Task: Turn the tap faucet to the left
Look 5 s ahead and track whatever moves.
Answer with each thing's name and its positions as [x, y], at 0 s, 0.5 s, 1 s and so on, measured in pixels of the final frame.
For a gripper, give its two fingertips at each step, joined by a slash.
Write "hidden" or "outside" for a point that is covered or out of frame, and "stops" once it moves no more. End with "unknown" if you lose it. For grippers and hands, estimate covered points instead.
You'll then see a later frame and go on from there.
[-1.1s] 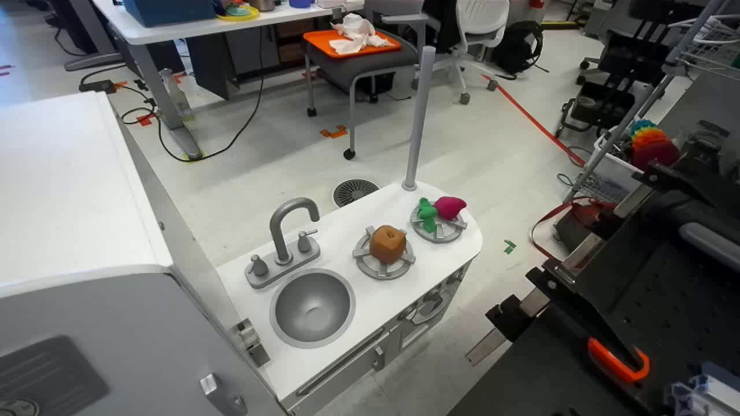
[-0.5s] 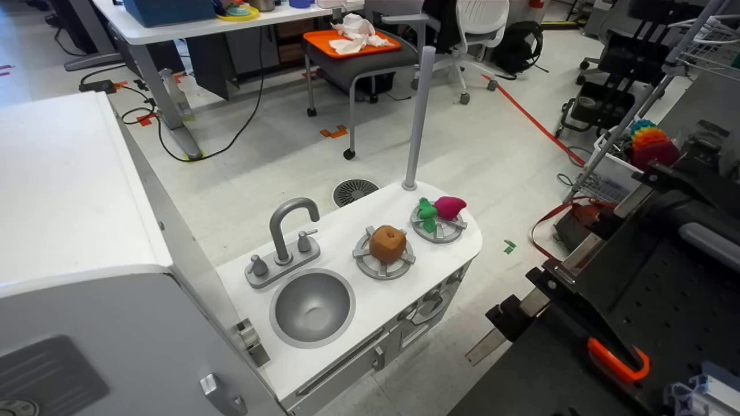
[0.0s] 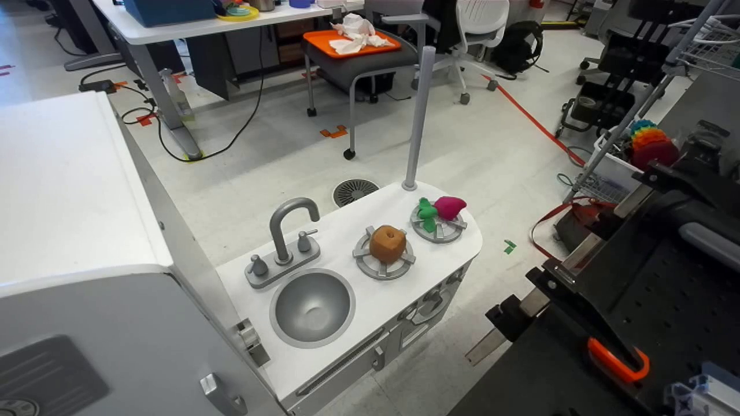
gripper: outside [512, 76]/[459, 119] [442, 154]/[404, 185] [373, 185]/[342, 212] [339, 203]/[317, 234] [316, 197]/[303, 231] [317, 200]/[308, 234] [318, 204]/[313, 239] [326, 219]/[326, 253] [328, 228]/[331, 261] [328, 246]/[335, 276]

